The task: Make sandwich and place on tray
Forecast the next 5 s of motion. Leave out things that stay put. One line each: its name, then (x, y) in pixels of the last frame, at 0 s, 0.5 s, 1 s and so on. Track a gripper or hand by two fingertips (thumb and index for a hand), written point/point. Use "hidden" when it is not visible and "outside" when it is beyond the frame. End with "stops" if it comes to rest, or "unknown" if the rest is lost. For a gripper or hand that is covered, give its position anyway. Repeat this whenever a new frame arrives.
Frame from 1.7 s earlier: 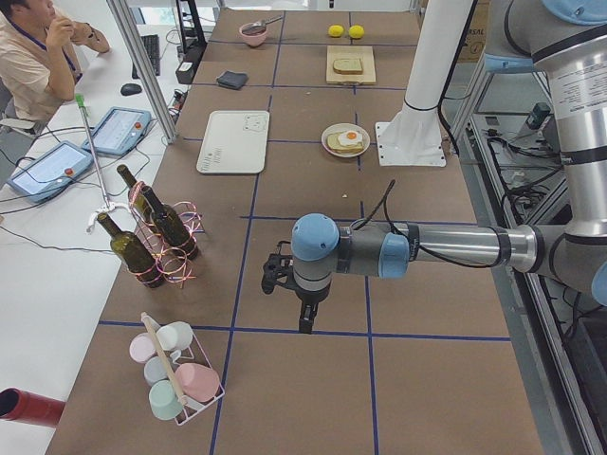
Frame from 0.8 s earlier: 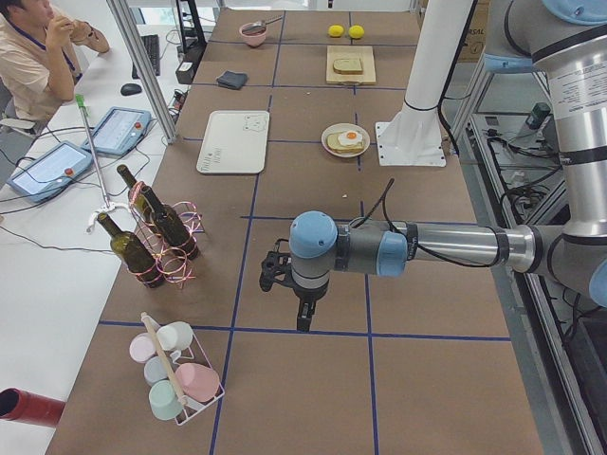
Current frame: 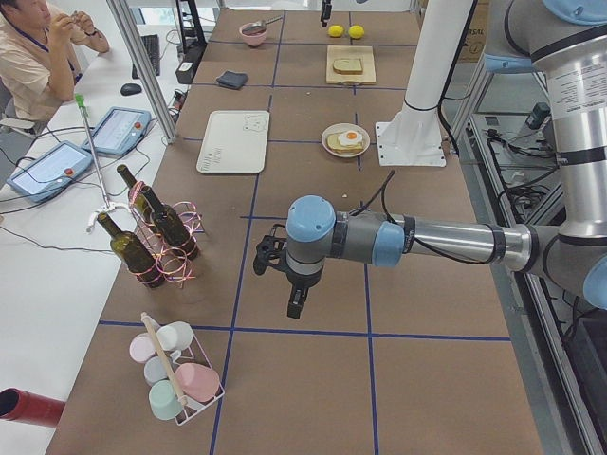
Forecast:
bread slice: (348, 65) (348, 65) (348, 65) (348, 65) (348, 65) (348, 65) (349, 65) (350, 64) (350, 65) (343, 83) (335, 100)
hand on the right: (77, 20)/(77, 12) (79, 20)/(78, 12) (80, 20)/(79, 12) (81, 20)/(80, 13) (82, 20)/(81, 13) (83, 21)/(81, 14) (80, 20)/(78, 13) (75, 18)/(73, 11) (69, 17)/(67, 10) (62, 17)/(58, 12) (54, 17)/(50, 15)
robot's right gripper: (324, 30)/(322, 24) (337, 42)/(337, 37) (343, 55)/(343, 50) (348, 59)/(348, 55) (352, 62)/(351, 58) (353, 63)/(353, 60) (354, 64)/(354, 62) (357, 59)/(357, 58) (360, 56)/(359, 56) (356, 60)/(356, 61) (341, 87)/(340, 88)

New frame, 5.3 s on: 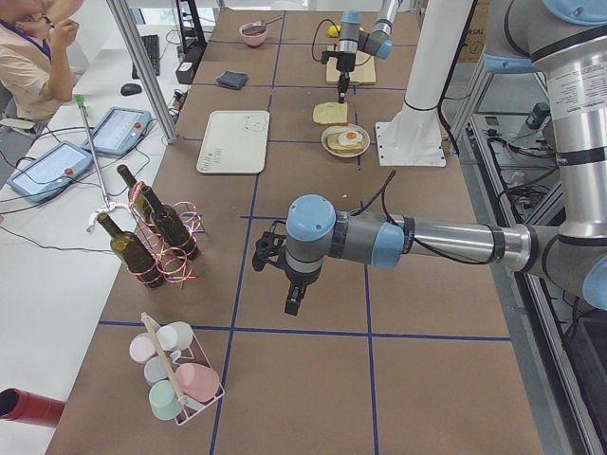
bread slice: (330, 113) (337, 123) (344, 133) stops
hand on the left: (68, 23)/(77, 25) (71, 23)/(80, 25) (74, 24)/(82, 26) (73, 24)/(82, 26) (69, 25)/(77, 27) (56, 29)/(63, 31) (43, 33)/(49, 35) (54, 46)/(62, 49) outside outside outside
hand on the right: (49, 17)/(44, 17) (36, 20)/(29, 18) (23, 23)/(15, 19) (17, 23)/(8, 18) (15, 23)/(6, 18) (20, 22)/(12, 17) (25, 22)/(18, 15) (47, 40)/(42, 33) (48, 39)/(44, 31) (37, 26)/(34, 18) (37, 16)/(33, 9)
robot's left gripper: (293, 309)/(304, 277) (293, 305)/(304, 273) (293, 304)/(304, 272) (292, 304)/(303, 272) (276, 288)/(291, 259) (240, 244)/(264, 222) (250, 206)/(273, 188) (287, 181)/(301, 160) (322, 168)/(327, 148) (338, 165)/(340, 152) (340, 162)/(341, 152)
robot's right gripper: (342, 107)/(342, 107) (353, 121)/(353, 121) (355, 124)/(354, 124) (351, 119)/(348, 118) (317, 96)/(317, 90) (295, 62)/(293, 52) (300, 28)/(295, 19) (316, 13)/(313, 4) (320, 11)/(318, 1) stops

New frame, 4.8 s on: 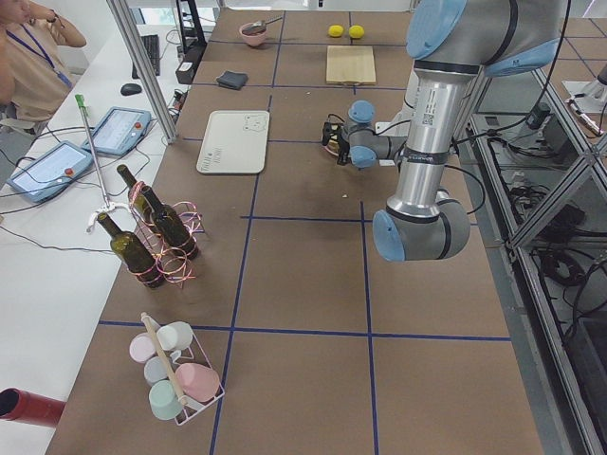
bread slice: (344, 135) (344, 135) (328, 130) (309, 125) (290, 120) (257, 121) (233, 124) (232, 128) stops
white plate with egg on toast: (345, 140) (345, 140) (329, 135) (310, 130) (291, 124) (259, 125) (235, 128) (234, 132) stops
hand on the left: outside (38, 3)/(46, 3) (49, 9)/(57, 10) (61, 17)/(69, 18) (74, 24)/(81, 26) (70, 25)/(78, 27) (65, 24)/(73, 27) stops
hand on the right: (31, 19)/(27, 10) (45, 12)/(41, 6) (56, 16)/(52, 10) (66, 21)/(63, 14) (76, 25)/(73, 19) (82, 23)/(84, 15) (83, 22)/(88, 13) (78, 25)/(79, 17) (73, 28)/(70, 21) (71, 29)/(67, 23) (70, 30)/(66, 24)
robot's left gripper: (339, 164)/(340, 153) (342, 159)/(343, 154) (345, 158)/(345, 155) (339, 153)/(339, 152) (298, 141)/(298, 140) (244, 133)/(244, 133) (231, 146)/(231, 146) (228, 151)/(232, 141) (235, 149)/(243, 131) (242, 164)/(255, 146) (260, 243)/(276, 218)

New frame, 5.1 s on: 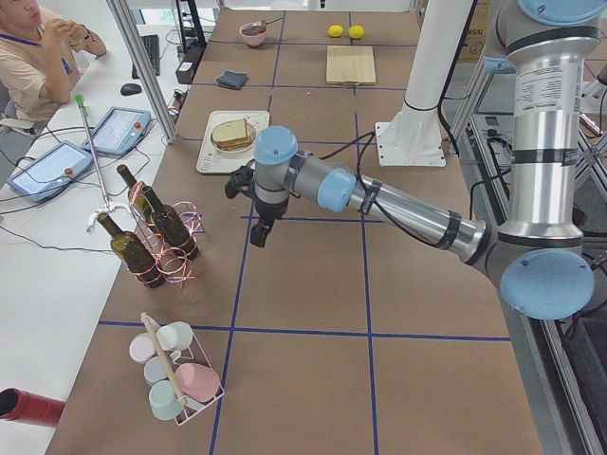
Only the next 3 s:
robot's left gripper: (266, 254)/(282, 229) (307, 314)/(316, 282) (315, 324)/(323, 291) (314, 333)/(321, 299) (315, 336)/(323, 302) stops

